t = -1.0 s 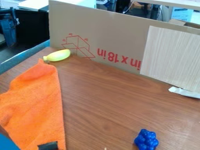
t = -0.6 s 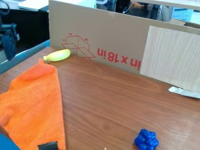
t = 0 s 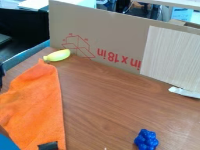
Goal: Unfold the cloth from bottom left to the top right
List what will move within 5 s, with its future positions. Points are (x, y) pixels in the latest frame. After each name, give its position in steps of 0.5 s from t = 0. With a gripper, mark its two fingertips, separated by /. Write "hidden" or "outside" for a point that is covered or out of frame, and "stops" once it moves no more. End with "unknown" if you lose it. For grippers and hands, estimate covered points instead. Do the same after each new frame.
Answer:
orange cloth: (34, 108) (34, 108) (34, 108) (34, 108) (34, 108) (35, 108) (35, 108) (34, 107) (34, 106) (41, 107) (43, 106)
black robot gripper: (0, 97)/(0, 91) (0, 107)/(0, 99) (0, 111)/(0, 103) (0, 114)/(0, 106) (0, 112)/(1, 108) (0, 110)/(1, 109) (0, 107)/(1, 106) (0, 97)/(1, 96) (14, 83)/(17, 82) (50, 83)/(53, 83) (76, 82)/(78, 82)

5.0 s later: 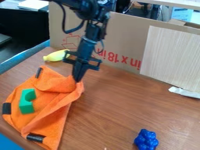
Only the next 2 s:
orange cloth: (43, 106) (49, 103) (59, 103) (66, 108) (66, 108)
black robot gripper: (76, 82)/(78, 82) (94, 80)/(97, 80) (111, 76)/(113, 77) (113, 80)/(117, 82) (109, 83)/(119, 89)

